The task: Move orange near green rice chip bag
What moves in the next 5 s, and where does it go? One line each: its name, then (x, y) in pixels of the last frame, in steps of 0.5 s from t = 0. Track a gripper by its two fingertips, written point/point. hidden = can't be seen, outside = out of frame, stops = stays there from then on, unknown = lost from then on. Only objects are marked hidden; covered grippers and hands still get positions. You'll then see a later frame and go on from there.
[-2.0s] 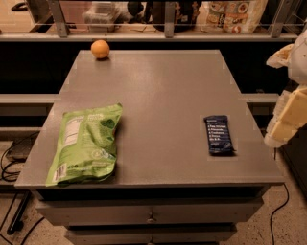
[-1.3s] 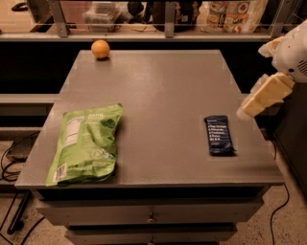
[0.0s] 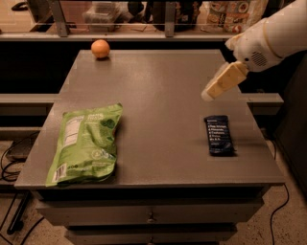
robot gripper: (205, 97)/(227, 44) (182, 91)/(204, 43) (159, 85)/(180, 42) (142, 80)/(163, 41) (136, 78)/(157, 41) (129, 75)/(151, 40) (120, 68)/(143, 37) (115, 67)/(138, 37) (106, 66)/(130, 37) (100, 65)/(123, 38) (95, 64)/(118, 38)

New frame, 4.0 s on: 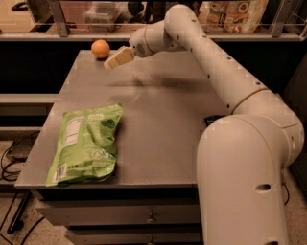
orange: (100, 49) (100, 49) (100, 49) (100, 49) (100, 49) (100, 49) (100, 49) (100, 49) (99, 49) (97, 46) (96, 43)
robot gripper: (106, 66)/(130, 37) (100, 65)/(123, 38) (95, 64)/(118, 38) (91, 63)/(114, 38) (89, 64)/(111, 39) (85, 63)/(106, 40) (83, 60)/(103, 40) (86, 58)/(101, 42) (92, 56)/(98, 46) (91, 54)/(97, 43) (90, 51)/(95, 40)

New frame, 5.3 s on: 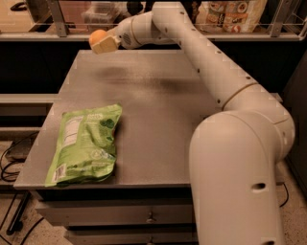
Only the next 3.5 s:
orange: (99, 40) (102, 43) (102, 44) (102, 56) (105, 72) (102, 89) (102, 101) (103, 103)
robot gripper: (94, 50)/(99, 37) (96, 54)/(101, 40) (96, 56)/(102, 41) (96, 67)/(102, 52) (100, 83)/(104, 68) (97, 100)/(102, 84) (98, 113)/(102, 97) (99, 115)/(103, 98)

